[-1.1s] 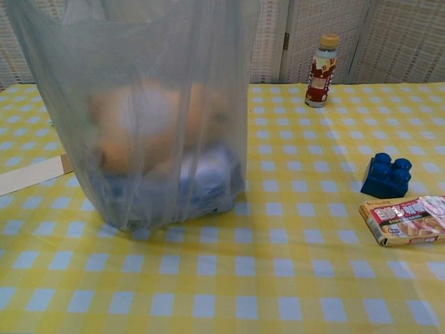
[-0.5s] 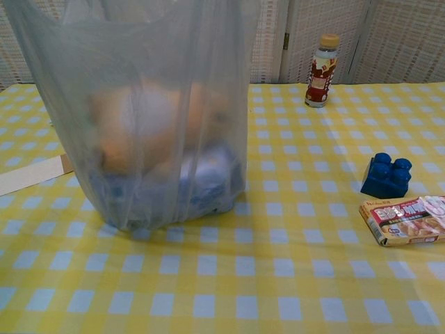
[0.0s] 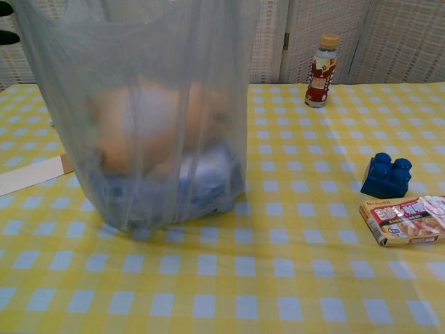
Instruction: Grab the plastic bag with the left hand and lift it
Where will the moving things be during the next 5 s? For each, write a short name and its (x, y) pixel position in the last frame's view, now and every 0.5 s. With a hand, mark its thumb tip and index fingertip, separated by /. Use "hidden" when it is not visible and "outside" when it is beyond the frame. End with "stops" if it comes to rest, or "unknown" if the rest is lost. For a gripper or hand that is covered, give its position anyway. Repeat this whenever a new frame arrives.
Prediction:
translucent plastic bag with contents: (145, 106) (149, 107) (145, 105) (145, 105) (145, 107) (148, 109) (150, 112) (151, 115) (151, 120) (152, 123) (157, 127)
black left robot hand: (0, 0)/(10, 0) outside outside (0, 0)/(69, 0) (0, 0)/(100, 0) (0, 0)/(130, 0) (0, 0)/(155, 0) (0, 2)/(169, 0) (5, 13)/(185, 1) (23, 31)/(199, 9) (43, 38)/(220, 18)

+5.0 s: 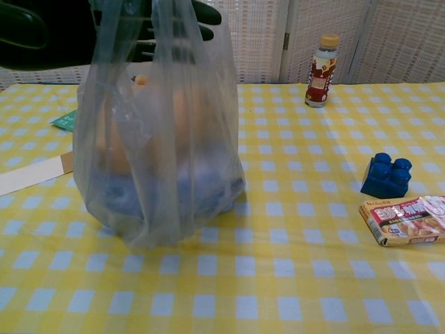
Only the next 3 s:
translucent plastic bag with contents: (157, 127) (162, 128) (167, 125) (170, 120) (170, 117) (160, 120) (148, 129)
black left robot hand: (43, 38)/(220, 18) (66, 24)/(236, 14) (78, 1)/(248, 0) (94, 0)/(256, 0) (110, 0)/(250, 0) outside outside

